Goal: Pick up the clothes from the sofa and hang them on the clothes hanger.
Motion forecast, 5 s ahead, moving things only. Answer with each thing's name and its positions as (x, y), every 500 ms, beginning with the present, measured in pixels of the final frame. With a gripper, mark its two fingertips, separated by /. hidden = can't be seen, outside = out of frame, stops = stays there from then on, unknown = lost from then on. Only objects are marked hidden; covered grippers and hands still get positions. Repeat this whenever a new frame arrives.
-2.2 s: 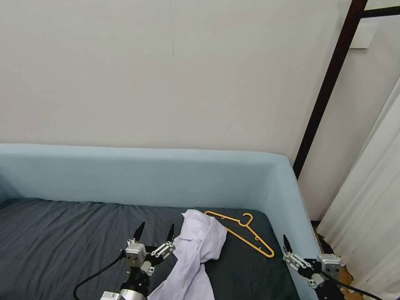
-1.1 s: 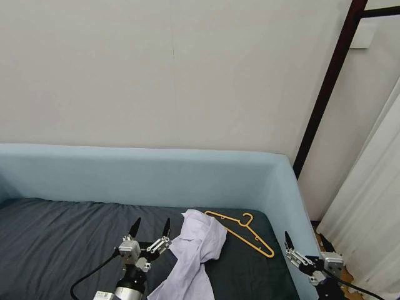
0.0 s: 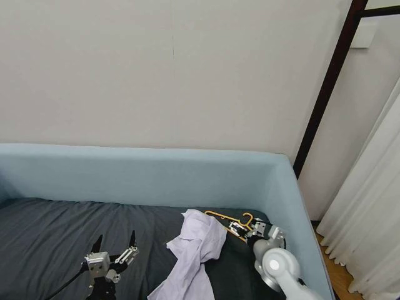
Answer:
lavender shirt: (191, 261) (191, 261) (191, 261) (191, 261) (193, 260) (200, 254) (216, 237) (248, 200) (254, 200) (235, 238) (219, 268)
robot's left gripper: (102, 237)/(132, 232) (101, 240)/(131, 235) (99, 239)/(130, 234) (102, 239)/(132, 234) (104, 236)/(133, 231) (105, 234)/(134, 229) (108, 231)/(136, 226) (108, 229)/(136, 223) (105, 231)/(133, 224) (95, 235)/(125, 227) (93, 236)/(123, 228)
robot's right gripper: (248, 231)/(231, 221) (232, 234)/(218, 222) (224, 242)/(212, 232) (219, 238)/(215, 235) (216, 236)/(216, 236) (221, 213)/(221, 213) (236, 173)/(236, 173) (268, 118)/(268, 118) (256, 129)/(256, 129) (214, 236)/(214, 236) (199, 242)/(194, 241)

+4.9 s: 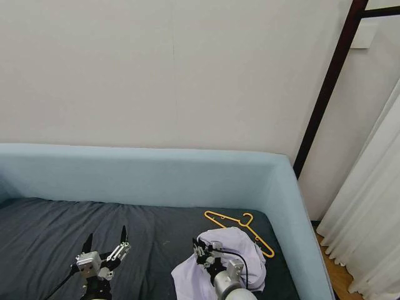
lavender shirt: (219, 268) (219, 268) (219, 268) (219, 268) (219, 267) (218, 267) (217, 266) (217, 266) (221, 254) (261, 206) (274, 209)
robot's left gripper: (92, 236)/(122, 228) (96, 235)/(125, 227) (105, 233)/(134, 226) (102, 233)/(130, 225) (101, 232)/(130, 225) (99, 232)/(128, 225) (100, 233)/(129, 225) (101, 233)/(130, 226) (102, 232)/(130, 224) stops
robot's right gripper: (198, 240)/(195, 240) (222, 254)/(205, 252) (254, 265)/(233, 256) (266, 280)/(246, 267) (270, 282)/(253, 266) (252, 266)/(239, 250) (240, 255)/(232, 245) (237, 246)/(235, 244) (244, 195)/(244, 195) (296, 112)/(296, 112) (302, 106)/(302, 105)

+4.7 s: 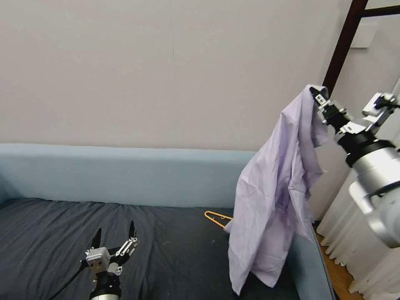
lavender shirt: (277, 189) (272, 223) (243, 263) (243, 262) (241, 262) stops
robot's left gripper: (101, 230)/(130, 223) (104, 231)/(133, 224) (100, 239)/(130, 231) (97, 240)/(126, 232) (101, 239)/(130, 231) (104, 245)/(132, 241) (99, 247)/(127, 241) (100, 246)/(128, 241) (100, 245)/(129, 240) (101, 247)/(129, 242) (103, 249)/(131, 244)
robot's right gripper: (317, 88)/(316, 88) (267, 150)/(267, 150) (211, 225)/(211, 224) (198, 230)/(195, 229) (207, 249)/(191, 248) (212, 235)/(193, 240) (206, 242)/(190, 247) (208, 236)/(189, 243) (202, 246)/(187, 252) (203, 241)/(191, 245) (202, 241)/(199, 242)

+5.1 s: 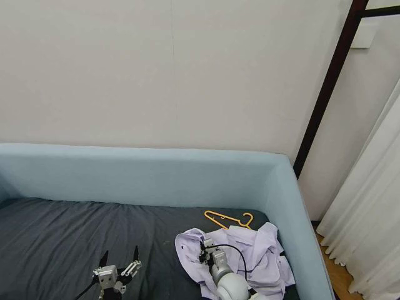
lavender shirt: (238, 262) (238, 262) (238, 262) (238, 262) (238, 262) (238, 262) (238, 262) (238, 261) (237, 261) (227, 252) (213, 217)
robot's left gripper: (106, 251)/(133, 246) (157, 267)/(176, 274) (183, 284)/(201, 294) (193, 294)/outside (206, 297)/(222, 299) (203, 290)/(219, 289) (201, 282)/(215, 278) (199, 276)/(204, 274) (197, 277)/(197, 277) (182, 246)/(182, 246) (165, 173)/(165, 173)
robot's right gripper: (202, 241)/(201, 242) (202, 239)/(202, 239) (202, 240)/(201, 240) (202, 239)/(202, 239) (203, 239)/(203, 239) (204, 240)/(204, 240) (204, 240)/(204, 240) (204, 241)/(204, 241) (206, 241)/(206, 241) (208, 213)/(208, 213) (233, 145)/(233, 145)

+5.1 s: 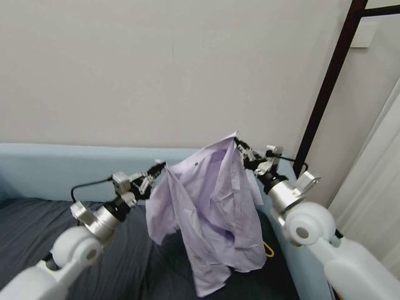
lavender shirt: (210, 209) (190, 182) (185, 224) (185, 250) (183, 255) stops
yellow plastic clothes hanger: (241, 232) (241, 232) (241, 232) (241, 232) (241, 232) (241, 232) (241, 232) (241, 232) (241, 232) (242, 231) (241, 205)
robot's left gripper: (161, 158)/(161, 158) (131, 88)/(131, 88) (161, 161)/(161, 161) (160, 215)/(160, 215) (148, 211)/(148, 211) (144, 198)/(145, 198) (144, 204)/(144, 204) (140, 204)/(140, 204) (143, 206)/(144, 206) (144, 205)/(144, 205) (148, 205)/(148, 205)
robot's right gripper: (239, 136)/(239, 136) (250, 92)/(250, 92) (250, 177)/(250, 177) (238, 216)/(238, 216) (238, 227)/(235, 226) (262, 243)/(247, 242) (269, 228)/(252, 233) (275, 237)/(260, 243) (271, 242)/(262, 246) (266, 244)/(266, 245) (269, 222)/(268, 222)

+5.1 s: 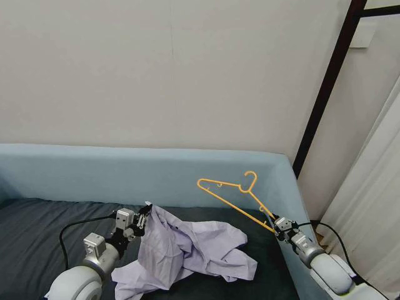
yellow plastic clothes hanger: (241, 199) (216, 189) (210, 210) (202, 223) (209, 227) (217, 228) (222, 225) (215, 225) (209, 226) (197, 226) (189, 224)
robot's left gripper: (149, 205)/(149, 205) (147, 201)/(147, 201) (148, 197)/(148, 197) (154, 198)/(154, 198) (150, 197)/(150, 197) (142, 197)/(143, 197) (144, 198)/(145, 198) (164, 202)/(164, 202) (175, 210)/(175, 210) (180, 211)/(180, 211) (186, 222)/(186, 222)
robot's right gripper: (272, 217)/(272, 217) (263, 202)/(262, 203) (259, 220)/(259, 221) (249, 232)/(248, 233) (254, 234)/(254, 235) (261, 232)/(261, 233) (266, 229)/(266, 230) (257, 227)/(256, 228) (247, 227)/(246, 228) (236, 226)/(236, 227) (231, 225)/(230, 226)

